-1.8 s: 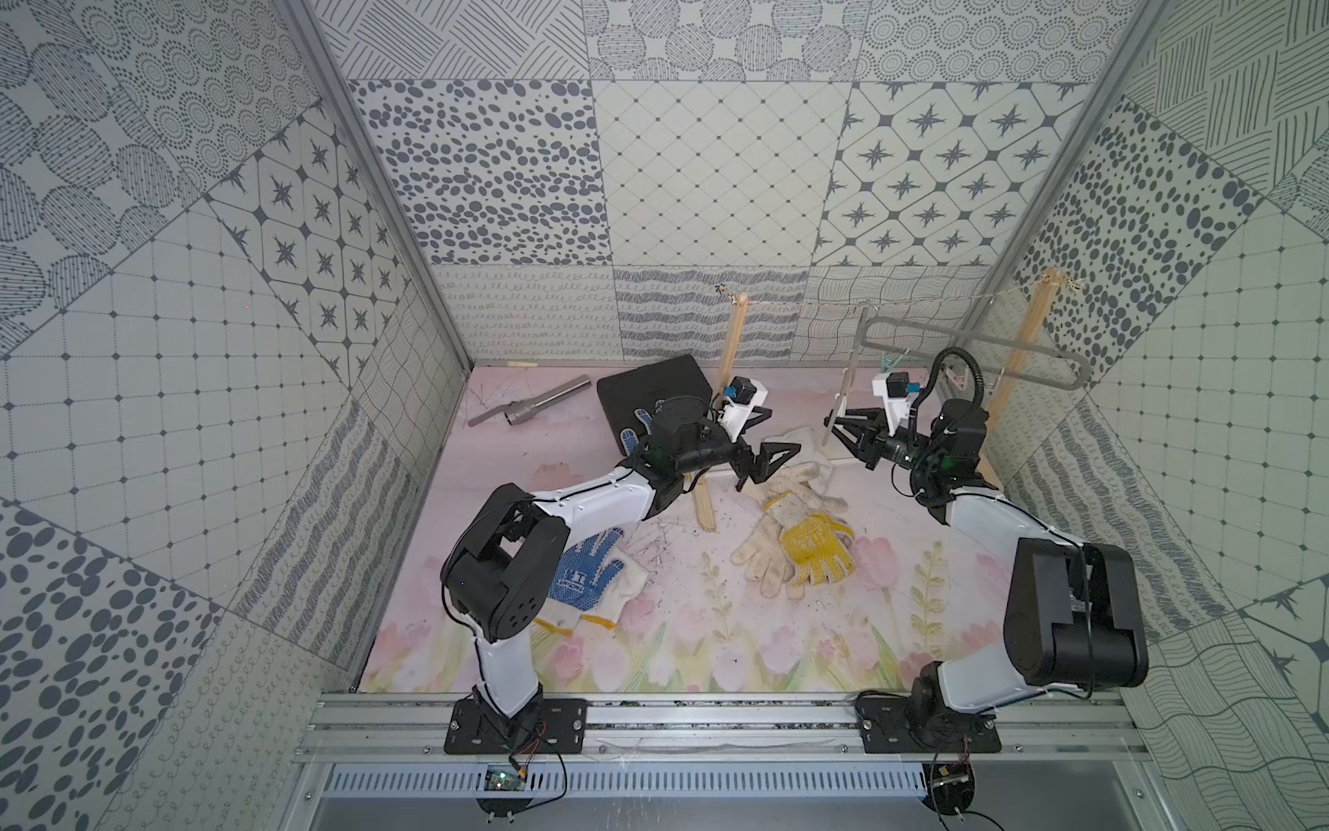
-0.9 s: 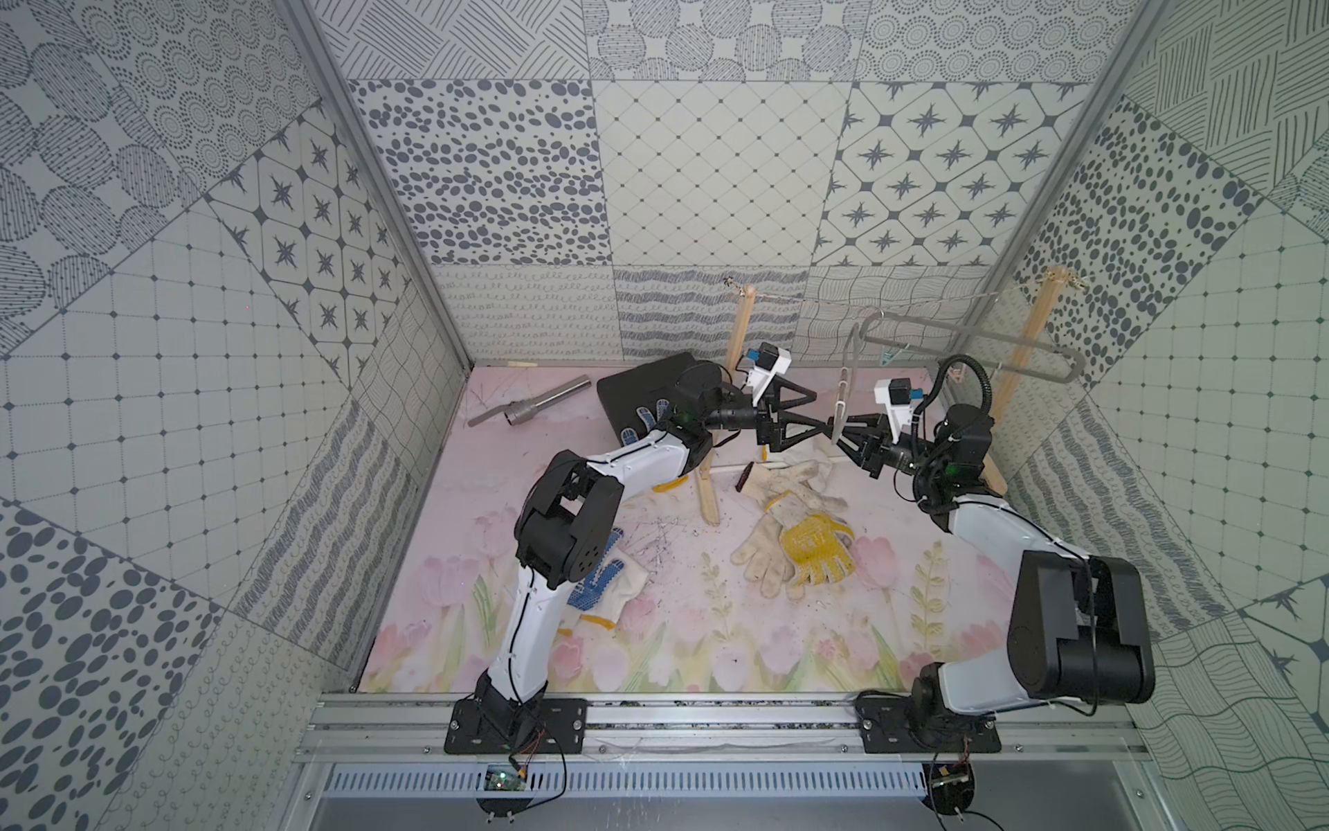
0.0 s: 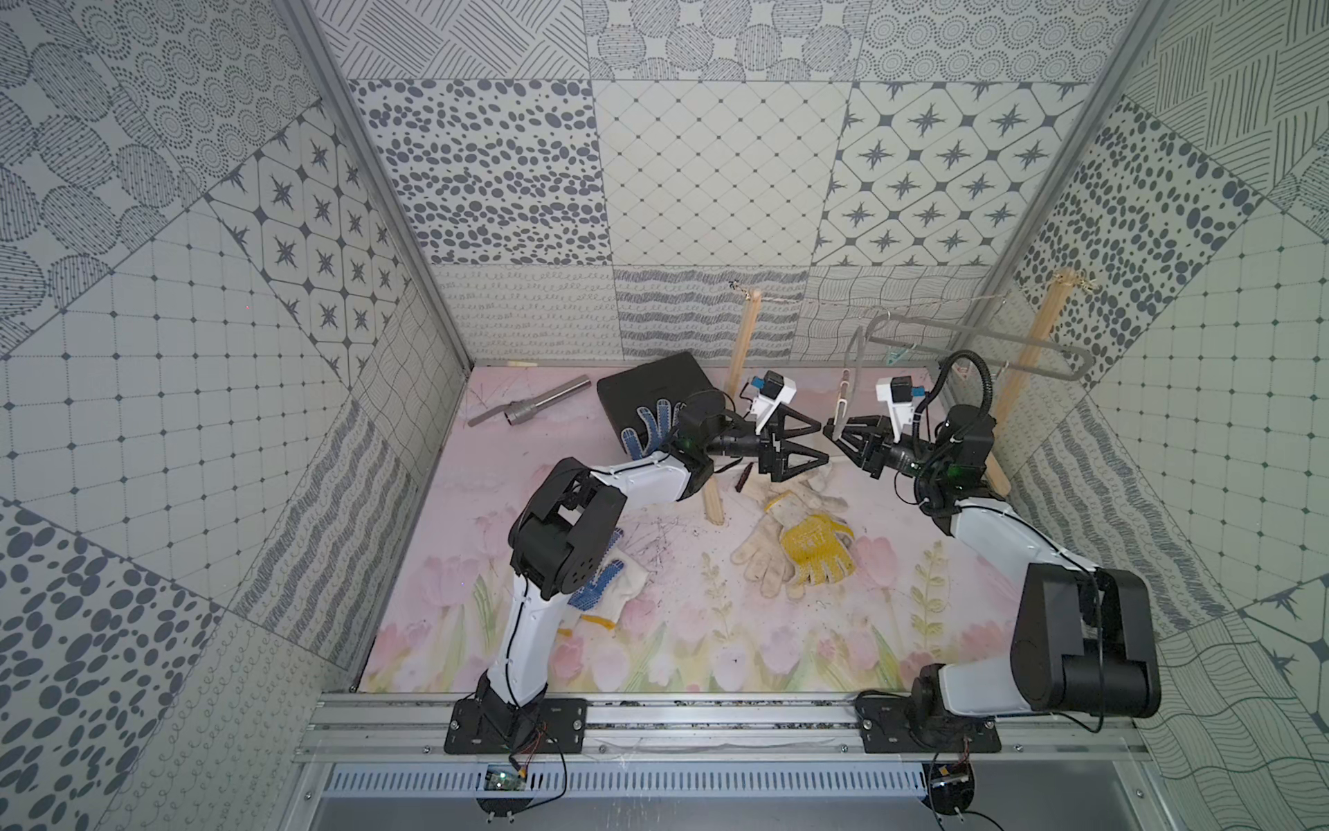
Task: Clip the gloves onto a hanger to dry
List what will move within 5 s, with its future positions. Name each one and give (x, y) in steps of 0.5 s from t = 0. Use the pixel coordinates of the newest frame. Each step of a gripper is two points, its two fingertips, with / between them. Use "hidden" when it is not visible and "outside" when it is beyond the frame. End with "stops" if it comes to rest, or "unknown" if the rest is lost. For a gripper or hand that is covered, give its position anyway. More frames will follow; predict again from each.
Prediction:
left gripper: (822, 426)/(831, 459) (839, 420)/(849, 457) (837, 413)/(841, 453) (845, 405)/(845, 438) (847, 413)/(847, 438) (847, 422)/(845, 434) (845, 421)/(843, 432) (843, 420)/(841, 430) (828, 413)/(826, 423) (818, 407)/(816, 418) (818, 407)/(816, 415)
right gripper: (837, 422)/(828, 434) (847, 422)/(837, 436) (847, 432)/(837, 451) (849, 436)/(835, 453) (851, 436)/(833, 453) (847, 438)/(827, 451) (841, 470)/(821, 483) (834, 503)/(815, 515) (799, 519)/(786, 531) (785, 513)/(779, 530) (770, 509)/(764, 528)

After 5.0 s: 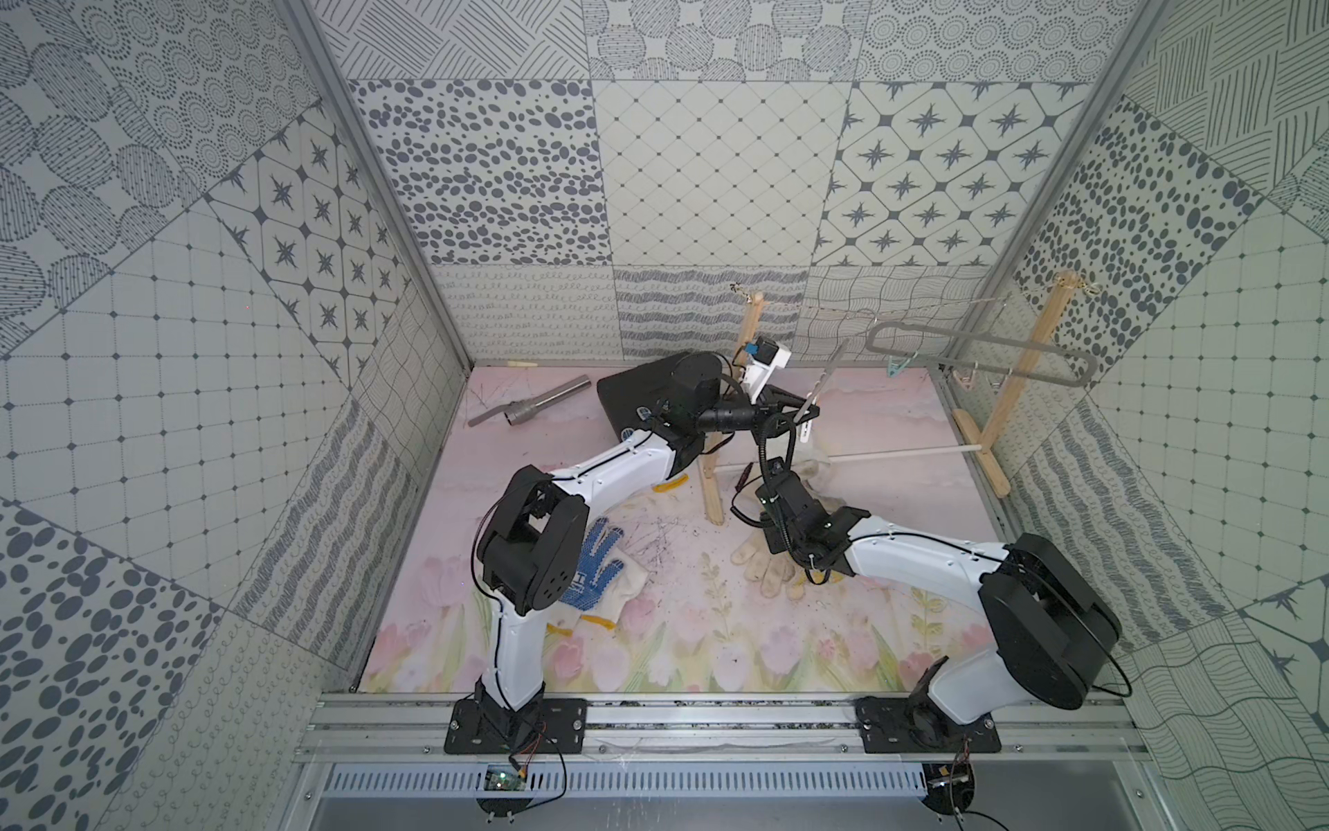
white glove with yellow palm: (812, 540) (812, 540) (812, 540) (828, 546) (849, 513) (839, 492) (831, 482) (831, 474) (824, 472) (815, 471) (805, 470)
right gripper: (770, 509)/(764, 528) (766, 511)/(762, 526) (768, 513)/(764, 524) (820, 515)/(814, 521) (860, 476)/(856, 482) (849, 453)/(845, 460) (845, 443)/(841, 449) (847, 430)/(843, 436) (843, 426)/(841, 432) (840, 438)/(836, 445) (838, 451)/(831, 458)

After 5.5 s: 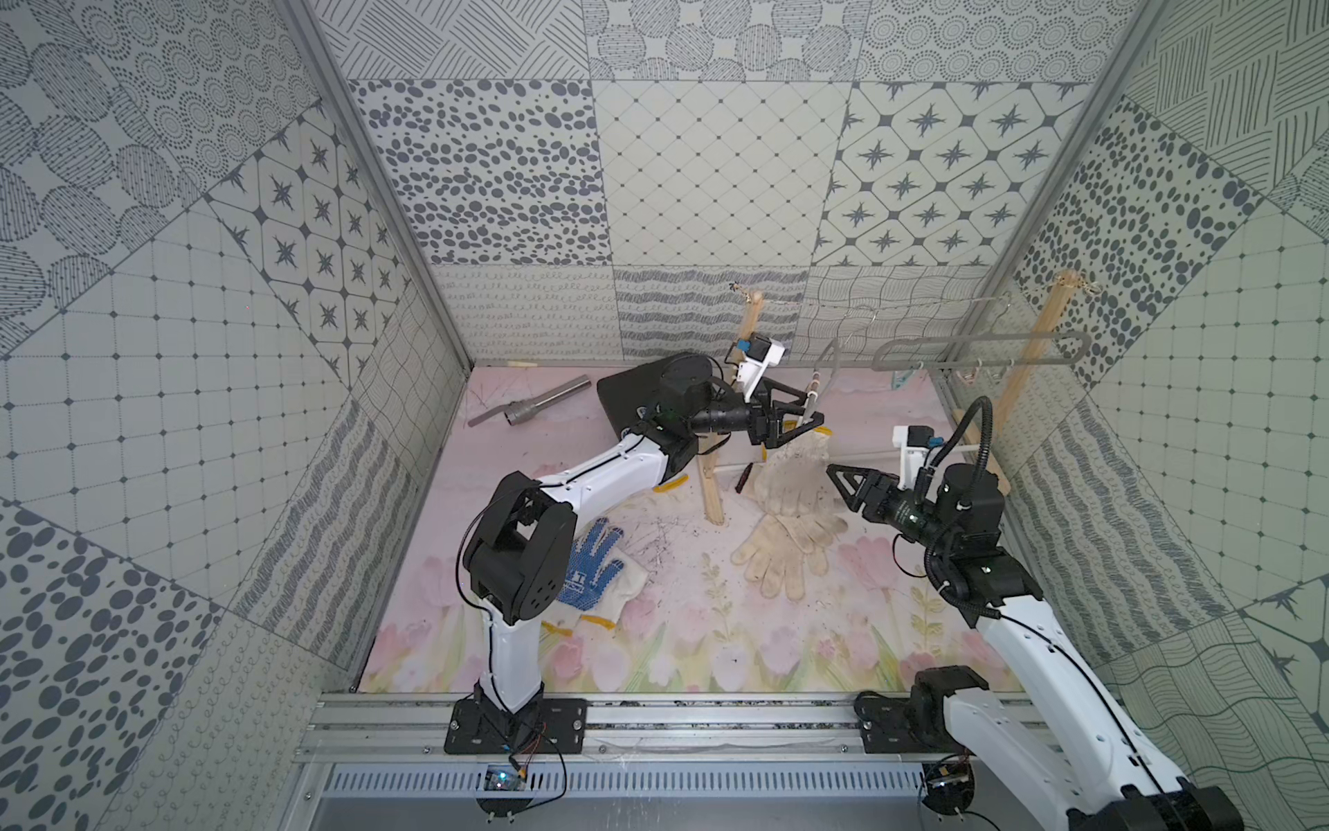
white glove with yellow palm: (795, 470) (806, 469) (818, 468) stops
left gripper: (814, 395)/(824, 420) (806, 407)/(822, 431) (798, 419)/(820, 442) (801, 438)/(818, 455) (824, 464)/(829, 474) (849, 470)/(853, 479) (844, 443)/(846, 451) (811, 415)/(813, 422) (800, 408)/(802, 415) (801, 406)/(803, 413) (809, 410)/(817, 421)
right gripper: (835, 463)/(827, 472) (847, 447)/(838, 456) (859, 431)/(849, 440) (871, 423)/(861, 430) (879, 422)/(870, 429) (877, 419)/(869, 427) (868, 414)/(860, 422) (859, 405)/(851, 411) (851, 394)/(844, 400) stops

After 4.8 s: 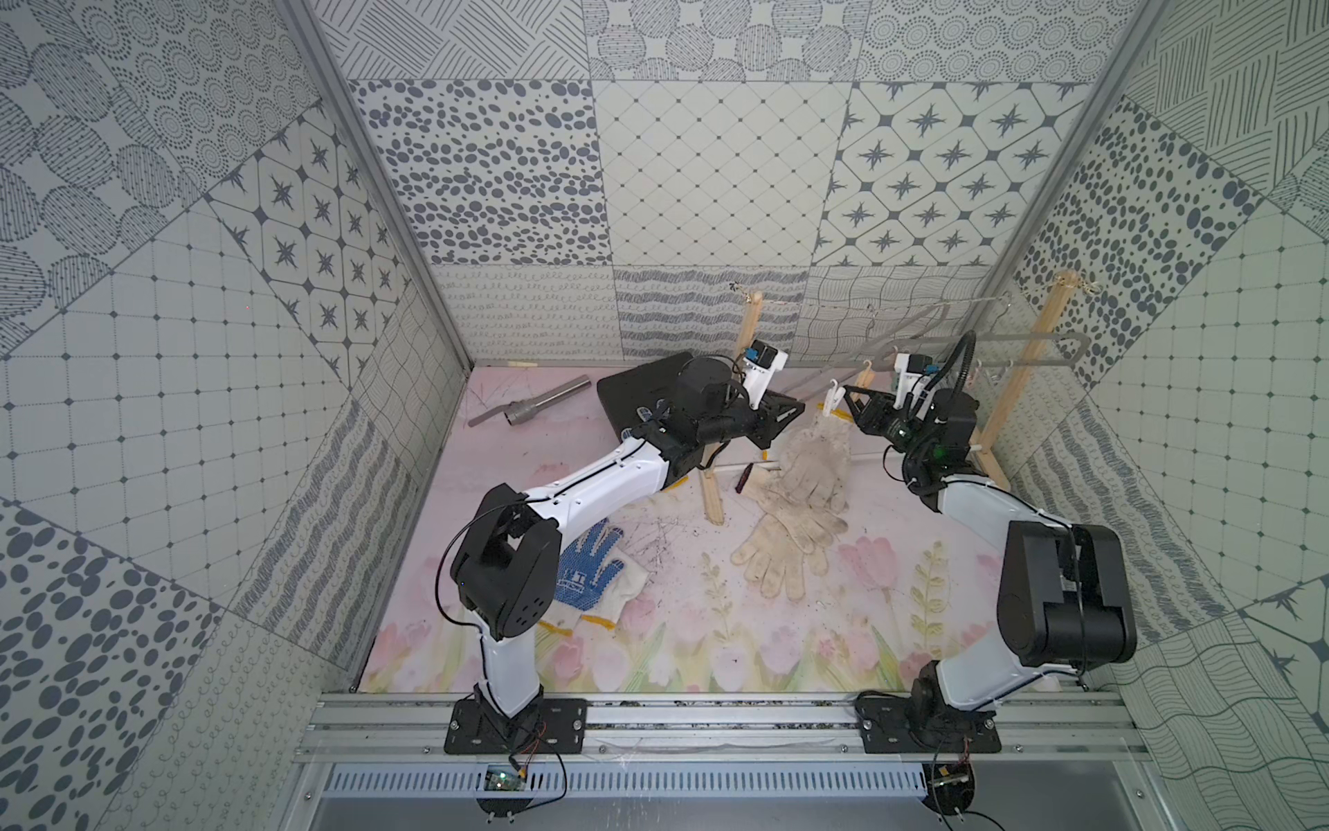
grey clip hanger: (926, 357) (932, 361) (937, 372) (938, 381) (945, 392) (945, 396) (951, 403) (960, 410) (944, 406) (925, 400) (917, 397)
white glove with yellow palm: (820, 459) (833, 465) (824, 480) (819, 489) (817, 492) (814, 491) (812, 490) stops
left gripper: (804, 403)/(806, 409) (816, 420)/(835, 438) (847, 434)/(864, 455) (854, 432)/(867, 455) (870, 430)/(883, 445) (871, 428)/(877, 438) (867, 426)/(870, 435) (863, 424)/(865, 433) (848, 421)/(850, 429) (835, 417)/(837, 425) (835, 415)/(837, 424)
right gripper: (847, 384)/(841, 393) (858, 388)/(853, 397) (858, 418)/(851, 426) (854, 433)/(848, 441) (862, 448)/(854, 460) (857, 447)/(849, 460) (851, 448)/(841, 460) (844, 450)/(834, 461) (842, 458)/(834, 466) (841, 462)/(835, 469) (843, 451)/(836, 457)

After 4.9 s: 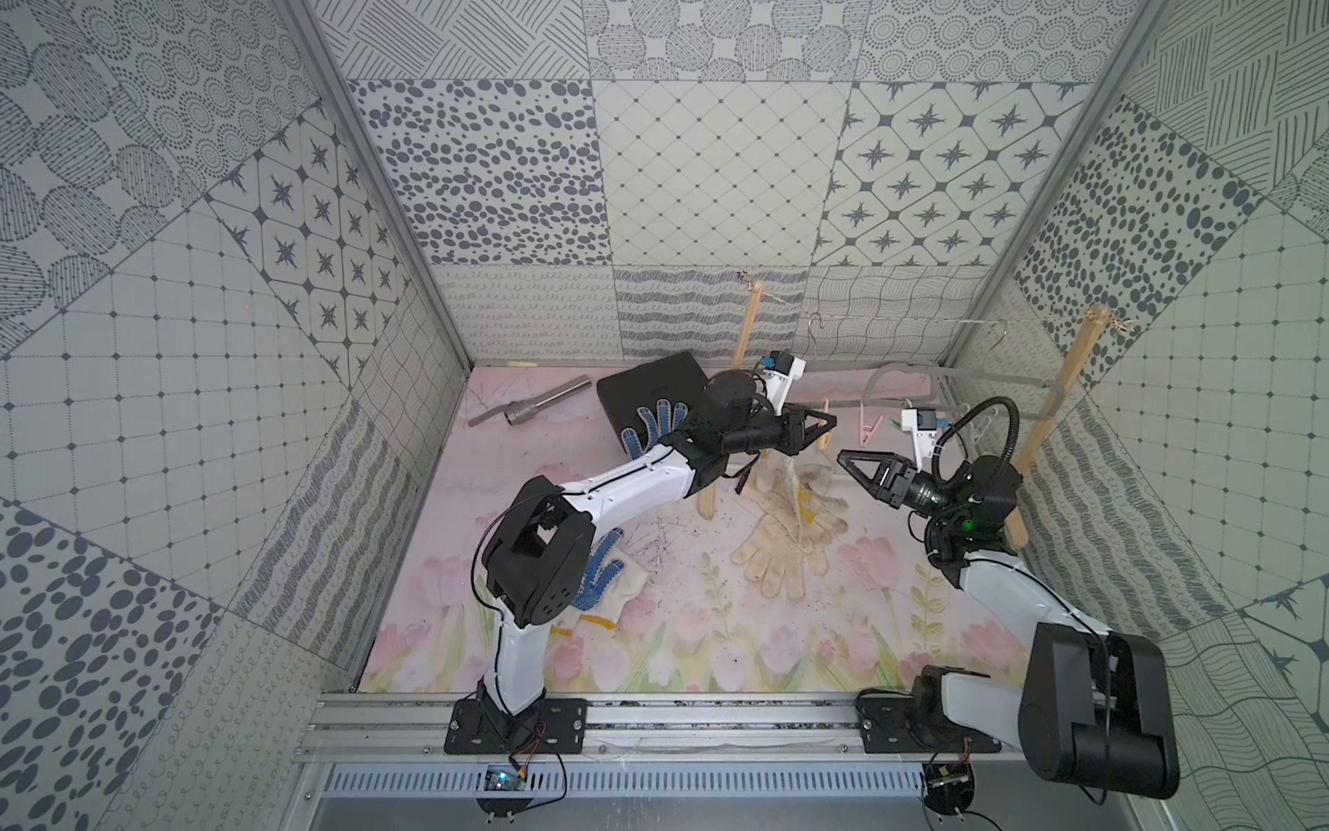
grey clip hanger: (918, 397) (913, 397) (908, 397) (899, 395) (891, 391) (891, 393) (890, 392) (884, 389) (862, 375) (841, 363) (835, 359)
right gripper: (843, 451)/(837, 457) (840, 452)/(833, 459) (837, 453)/(829, 461) (824, 463)/(816, 472) (807, 455)/(801, 462) (798, 446)/(791, 455) (800, 445)/(792, 453) (805, 445)/(797, 453) (817, 436)/(807, 446) (822, 433)/(812, 443) (826, 447)/(816, 455)

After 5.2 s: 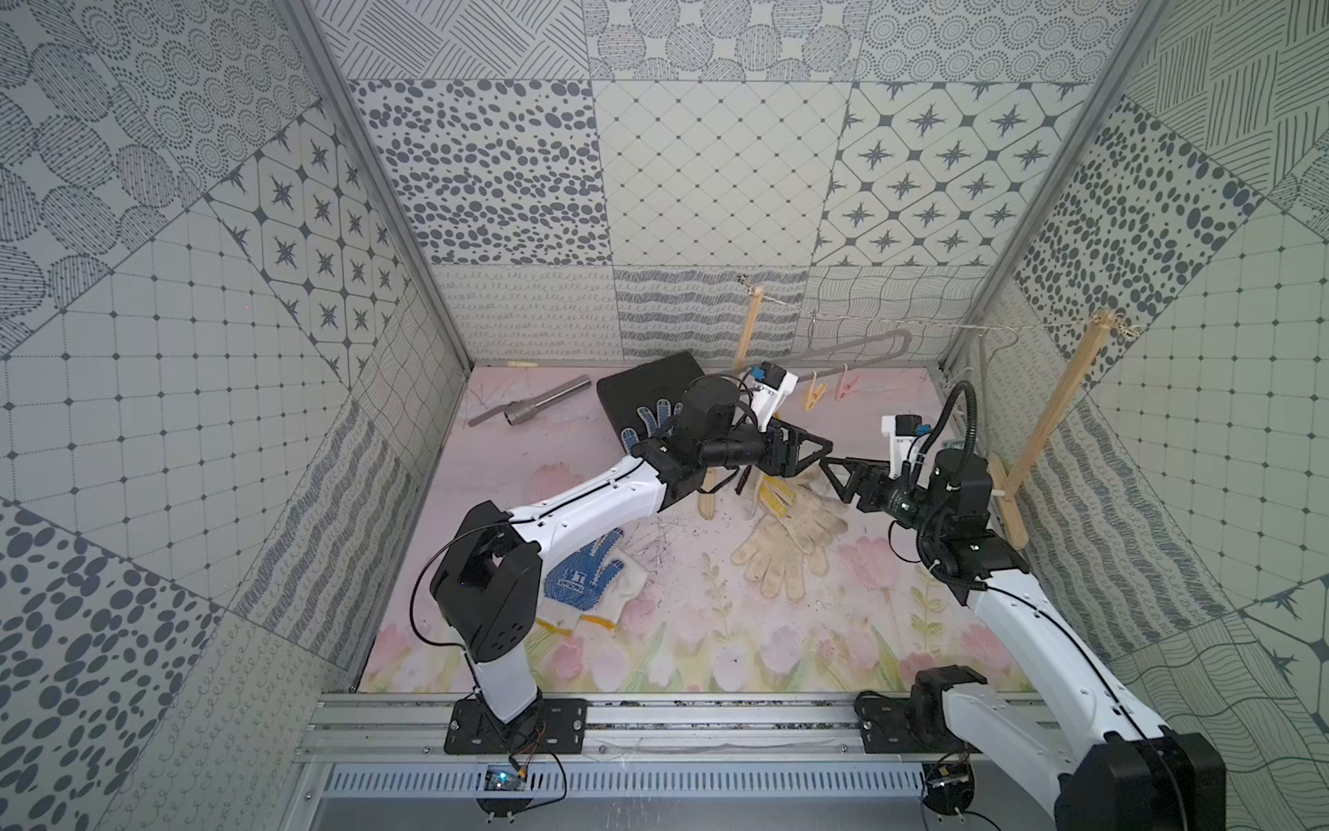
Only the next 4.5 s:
left gripper: (831, 440)/(831, 449) (807, 446)/(808, 454) (783, 452)/(785, 460) (777, 454)/(778, 463) (775, 456)/(777, 464) (775, 457)/(777, 465) (775, 459)/(777, 467) (768, 490)/(770, 501) (755, 535)/(751, 548) (755, 550)/(745, 571)
right gripper: (828, 455)/(818, 463) (822, 427)/(812, 435) (815, 398)/(807, 407) (810, 389)/(802, 396) stops

